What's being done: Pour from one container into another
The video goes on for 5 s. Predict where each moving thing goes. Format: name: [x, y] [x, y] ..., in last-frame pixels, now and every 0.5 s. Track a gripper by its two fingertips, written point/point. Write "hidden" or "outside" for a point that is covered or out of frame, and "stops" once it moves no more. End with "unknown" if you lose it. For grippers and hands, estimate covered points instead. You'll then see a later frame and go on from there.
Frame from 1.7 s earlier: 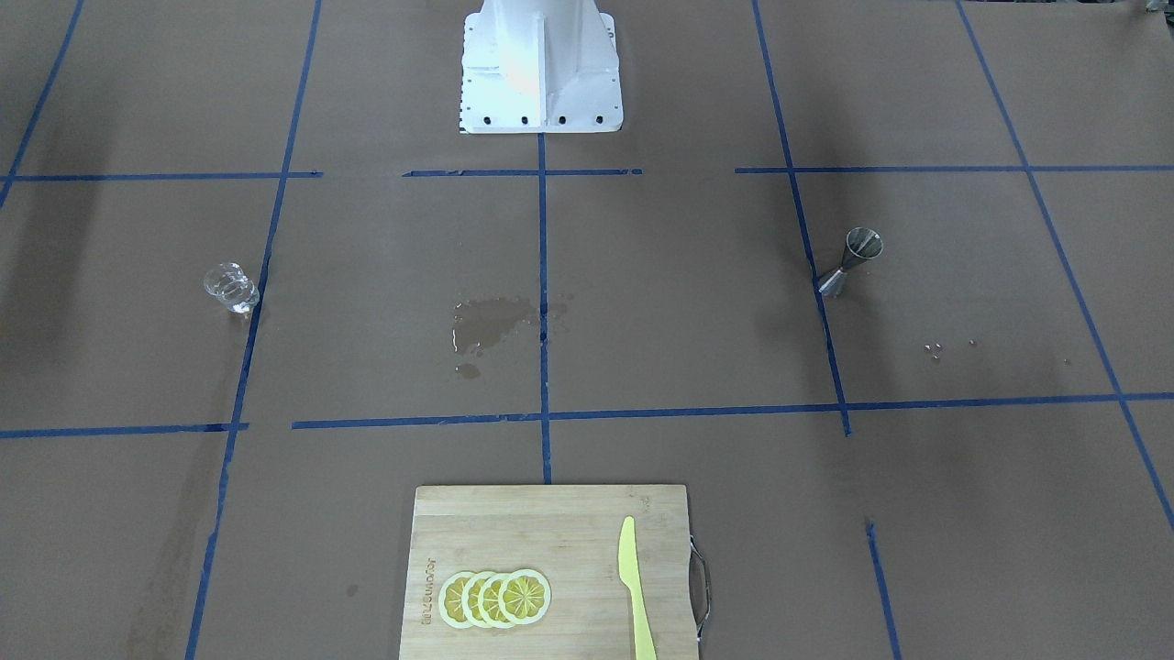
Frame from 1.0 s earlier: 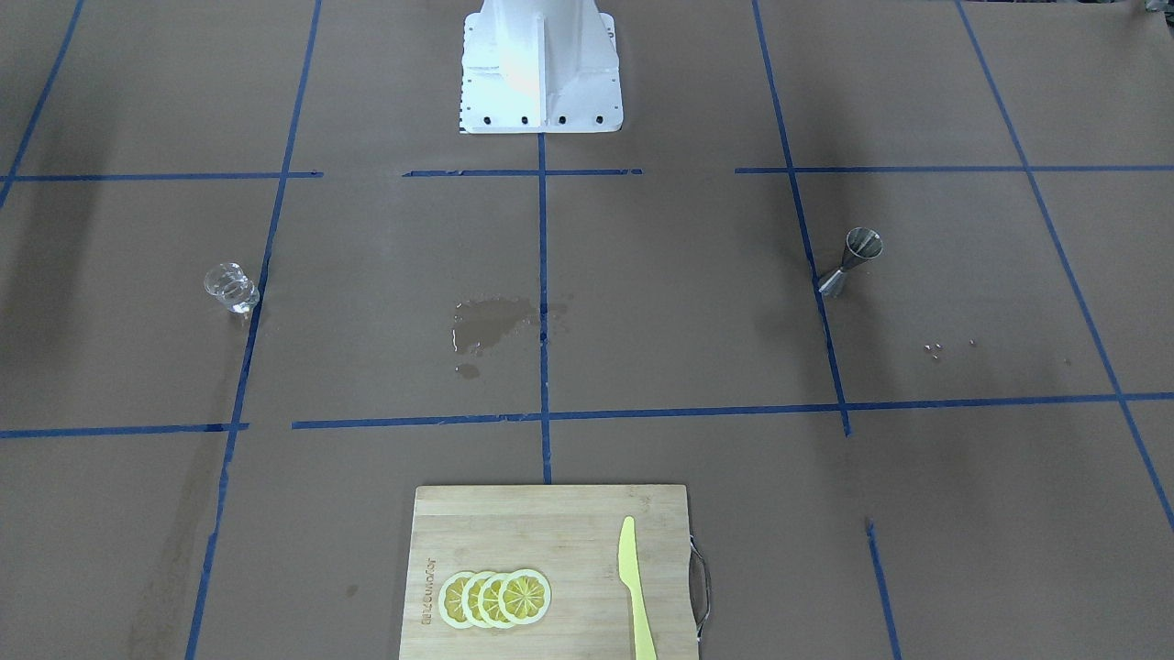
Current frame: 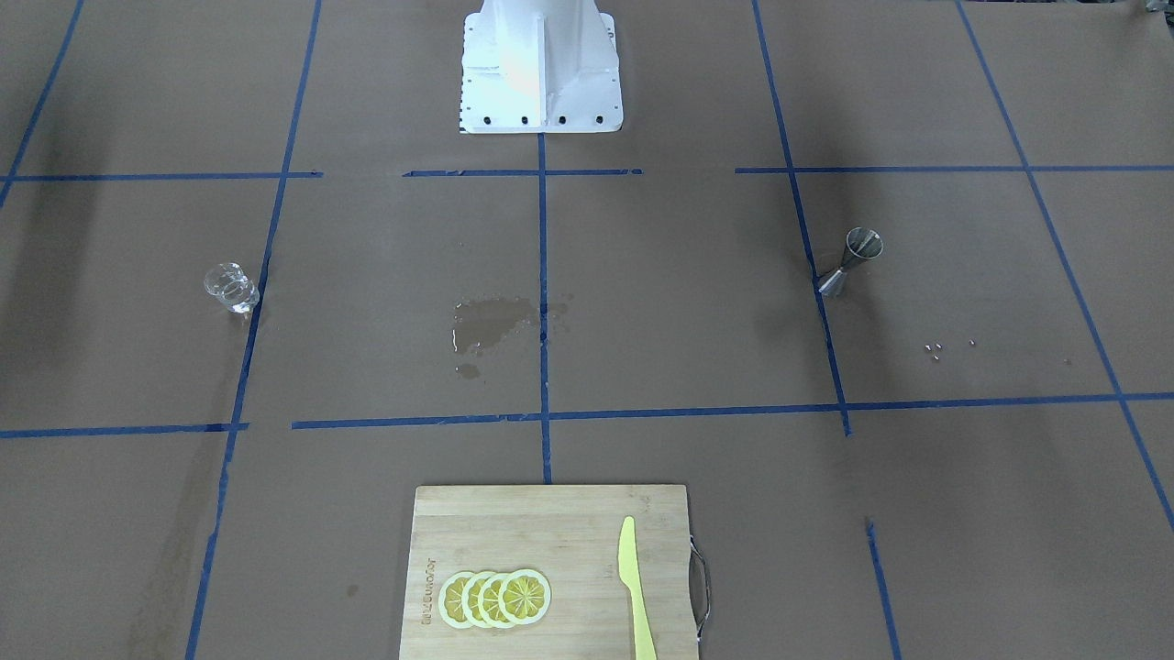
robot's left gripper: outside outside outside/[1162, 203] [1138, 259]/[1068, 225] [1058, 268]/[987, 234] [1011, 268]/[938, 238] [963, 261]/[891, 239] [932, 257]/[863, 241] [903, 259]/[838, 244] [884, 272]/[822, 258] [875, 278]/[819, 266]

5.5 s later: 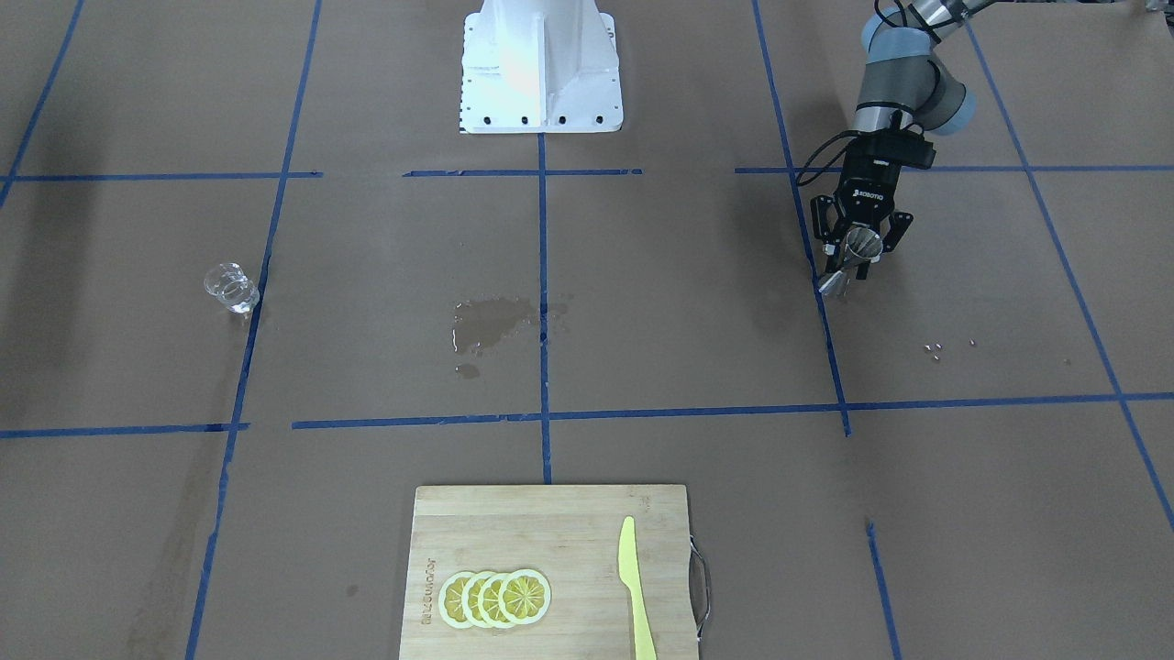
steel jigger: [849, 262] [849, 262] [849, 262] [851, 261] [834, 243] [809, 218] [757, 214] [675, 232] [593, 249] stops
robot's left gripper: [863, 282]/[829, 275] [855, 282]/[833, 277] [851, 281]/[834, 278] [850, 280]/[836, 277] [841, 268]/[827, 264] [806, 240]/[793, 232] [765, 226]/[755, 215] [667, 249]/[662, 237] [589, 272]/[586, 259] stops
robot's right gripper: outside outside outside outside outside outside outside outside outside [7, 220]/outside [120, 240]/[46, 250]

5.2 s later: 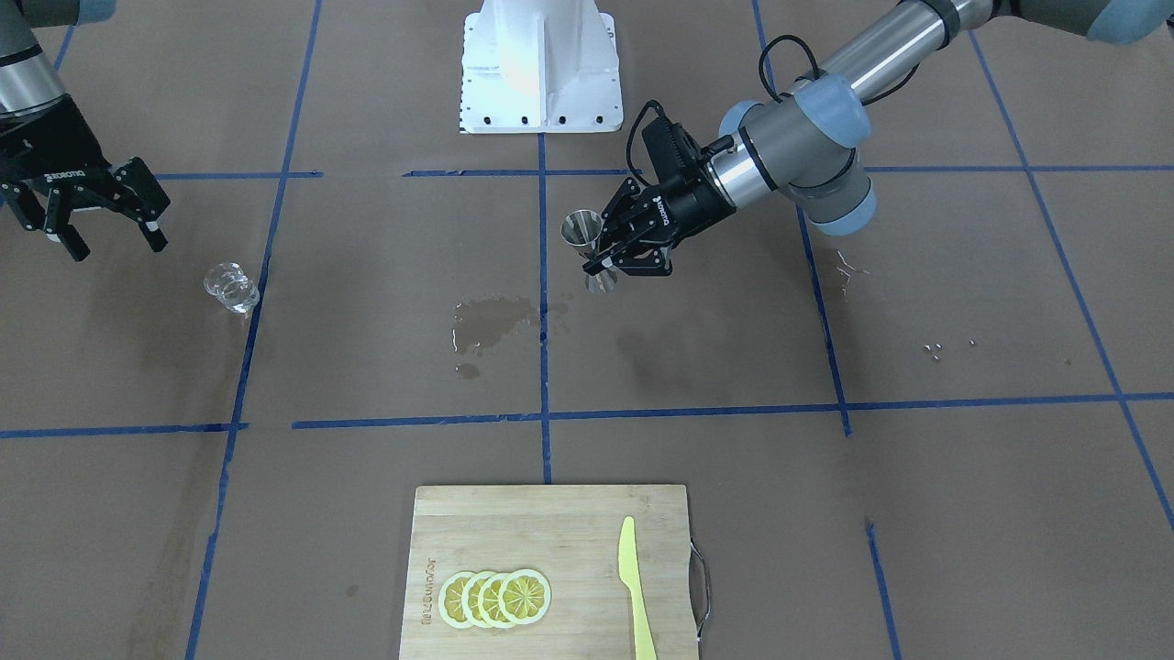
robot's right gripper: [158, 245]/[86, 254] [205, 239]/[132, 250] [249, 228]/[177, 239] [256, 248]/[187, 256] [264, 267]/[196, 272] [264, 275]/[196, 279] [266, 284]/[201, 288] [255, 291]/[215, 294] [254, 292]/[217, 294] [258, 291]/[222, 294] [264, 288]/[226, 291]

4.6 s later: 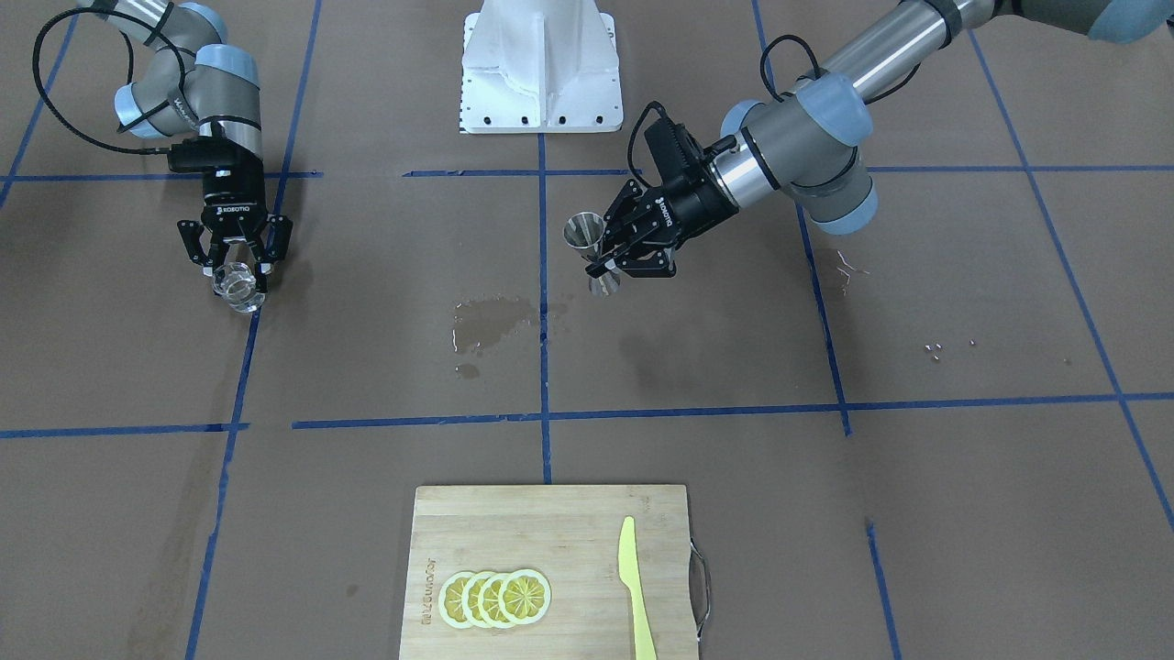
steel jigger: [593, 253] [593, 253] [593, 253] [590, 253] [588, 253] [585, 253] [582, 253] [578, 253] [567, 248] [558, 245] [552, 244]
small clear glass cup: [237, 286] [241, 284] [245, 283] [288, 272] [341, 260] [394, 247] [427, 238] [460, 229] [466, 226] [471, 220] [479, 213]
robot's left gripper: [587, 274]/[583, 261] [588, 275]/[584, 262] [588, 275]/[584, 262] [589, 277]/[585, 264] [584, 277]/[580, 264] [581, 275]/[576, 262] [577, 275]/[573, 262] [573, 275]/[569, 263] [564, 272]/[559, 259] [552, 266]/[547, 254] [543, 267]/[538, 254]
robot's right gripper: [259, 291]/[223, 294] [263, 288]/[226, 291] [264, 285]/[224, 289] [313, 285]/[273, 292] [359, 266]/[318, 276] [419, 244]/[377, 254] [471, 228]/[429, 233] [483, 227]/[442, 230] [484, 226]/[444, 229] [481, 229]/[441, 231] [489, 221]/[450, 222]

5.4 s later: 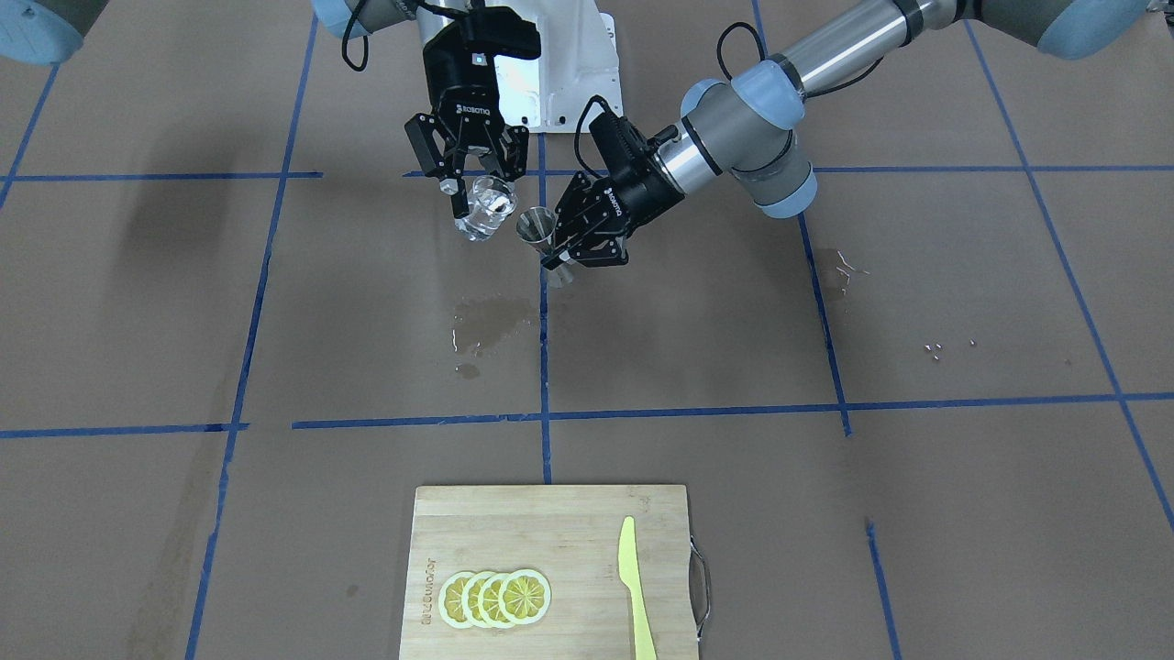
robot's right gripper: [500, 211]/[463, 210] [509, 204]/[473, 202] [504, 207]/[471, 201] [502, 207]/[472, 200] [507, 204]/[480, 194] stops

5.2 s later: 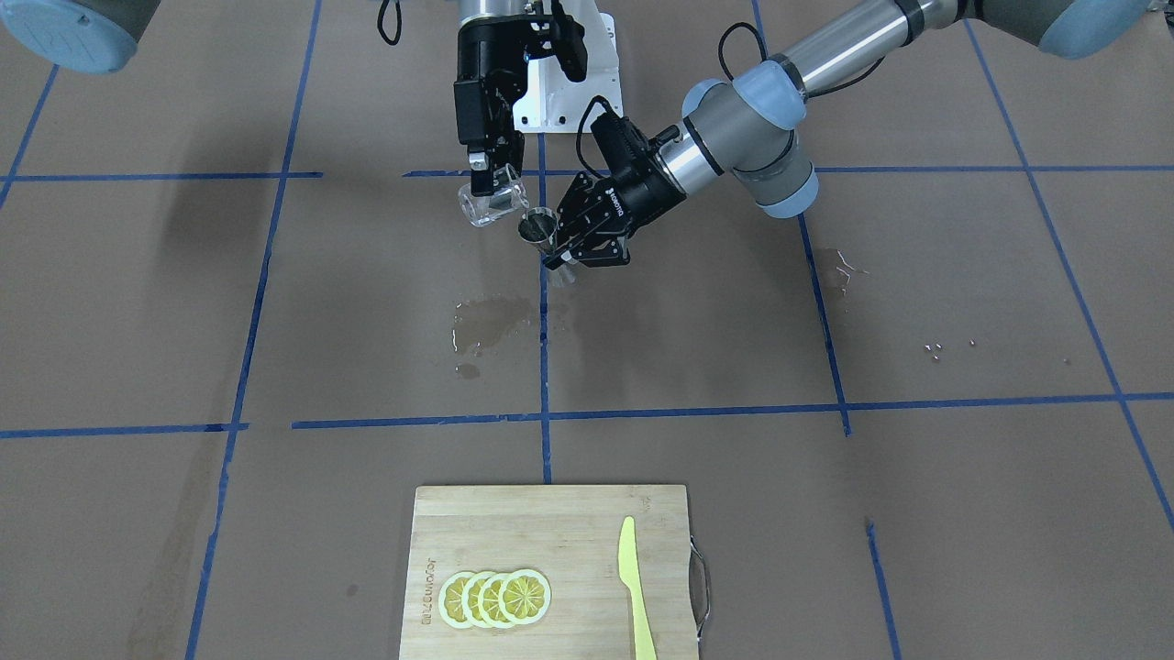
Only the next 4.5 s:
small clear glass cup: [493, 198] [492, 188] [490, 179] [458, 189] [397, 216] [336, 244] [284, 276] [236, 308] stops
robot's right gripper: [498, 202]/[482, 188] [509, 181]/[484, 169] [518, 170]/[480, 168] [482, 189]/[437, 194] [424, 220]/[378, 224] [359, 245]/[315, 250] [307, 279]/[266, 284] [254, 314]/[216, 318] stops

